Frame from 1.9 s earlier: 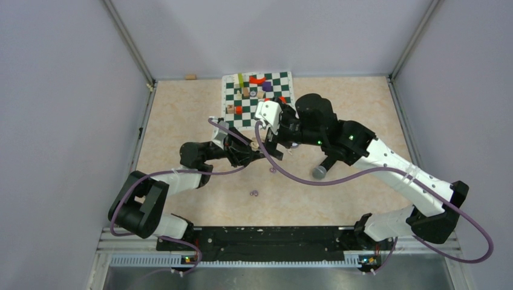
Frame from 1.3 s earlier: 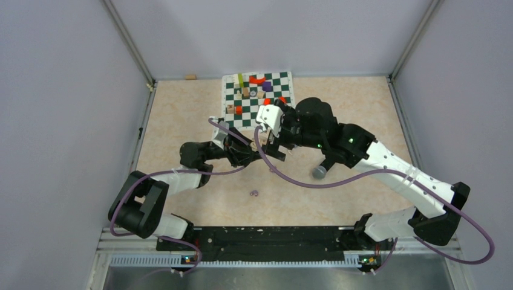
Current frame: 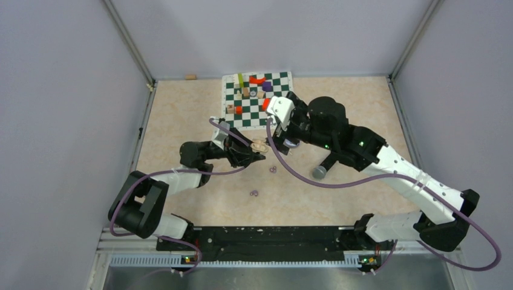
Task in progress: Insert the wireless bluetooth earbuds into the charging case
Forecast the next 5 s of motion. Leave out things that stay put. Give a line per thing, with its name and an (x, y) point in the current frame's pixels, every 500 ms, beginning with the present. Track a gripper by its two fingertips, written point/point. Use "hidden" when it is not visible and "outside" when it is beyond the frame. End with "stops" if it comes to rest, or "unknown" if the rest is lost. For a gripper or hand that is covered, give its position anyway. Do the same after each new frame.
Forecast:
robot's right gripper: (267, 136)/(280, 108) (294, 133)/(306, 116) (291, 148)/(298, 139) (295, 151)/(307, 136) (293, 153)/(304, 138) (285, 152)/(295, 137) (284, 146)/(295, 135) (284, 148)/(294, 136) (276, 138)/(283, 119) (266, 145)/(272, 126) (267, 125)/(278, 106)

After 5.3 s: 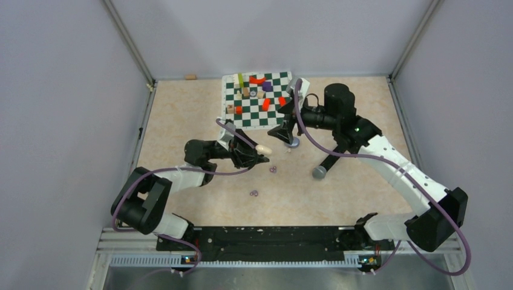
robot's right gripper: (268, 132)/(277, 112) (262, 149)/(266, 128) (262, 145)/(269, 126) (263, 139)/(271, 119) (267, 130)/(276, 110) (284, 126)/(294, 119) (287, 142)/(294, 140) (288, 152)/(295, 150) (287, 150)/(293, 149) stops

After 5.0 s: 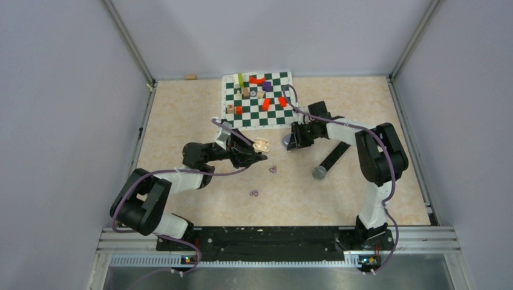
white earbud: (289, 151) (288, 150) (287, 142) (290, 121) (280, 122) hidden hidden hidden hidden hidden hidden
robot's right gripper: (288, 149)/(291, 149) (288, 149)/(290, 149) (290, 135)/(291, 135) (291, 118)/(292, 116) (279, 121)/(281, 118) (263, 131)/(265, 128) (260, 133)/(261, 131) stops

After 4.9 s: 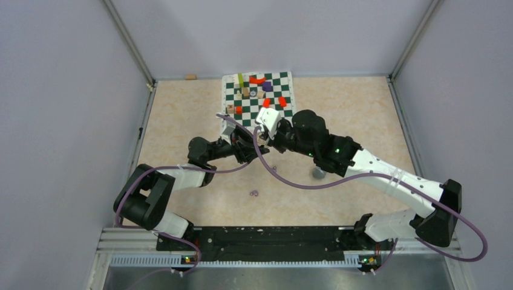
robot's right gripper: (260, 135)/(262, 132) (259, 135)/(260, 133) (258, 138)/(260, 134) (253, 143)/(258, 128) (262, 132)/(272, 111) (264, 136)/(274, 115) (261, 141)/(270, 120) (262, 142)/(270, 121) (264, 135)/(274, 114) (269, 150)/(272, 131) (268, 153)/(268, 139)

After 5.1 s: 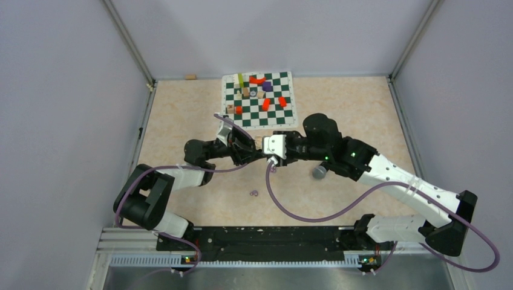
white earbud: hidden hidden hidden hidden (264, 122) (267, 124) (265, 125) (261, 128) (259, 131) stops
robot's left gripper: (268, 148)/(268, 154) (268, 148)/(268, 153) (268, 148)/(268, 153) (268, 148)/(268, 154) (268, 143)/(268, 149) (269, 134)/(270, 140) stops
robot's right gripper: (267, 152)/(267, 140) (262, 151)/(262, 142) (260, 150)/(260, 144) (257, 143)/(257, 138) (265, 119)/(266, 116) (267, 125)/(267, 123) (266, 123)/(266, 121) (260, 129)/(260, 127) stops

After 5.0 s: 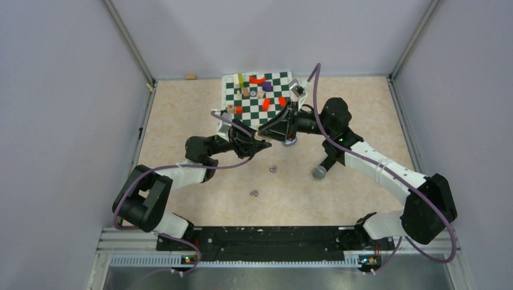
robot's left gripper: (271, 137)/(272, 143) (271, 139)/(271, 145) (274, 144)/(273, 151) (274, 143)/(273, 149) (265, 130)/(267, 132) (260, 142)/(263, 140) (263, 148)/(266, 146) (263, 151)/(268, 146) (256, 150)/(266, 142) (246, 128)/(257, 120) (245, 126)/(256, 119)
robot's right gripper: (258, 132)/(258, 128) (263, 127)/(263, 122) (270, 114)/(274, 109) (267, 130)/(269, 123) (283, 127)/(292, 112) (290, 122)/(302, 108) (291, 120)/(304, 107) (292, 117)/(306, 104) (298, 111)/(312, 99) (288, 123)/(300, 114) (292, 129)/(302, 124)

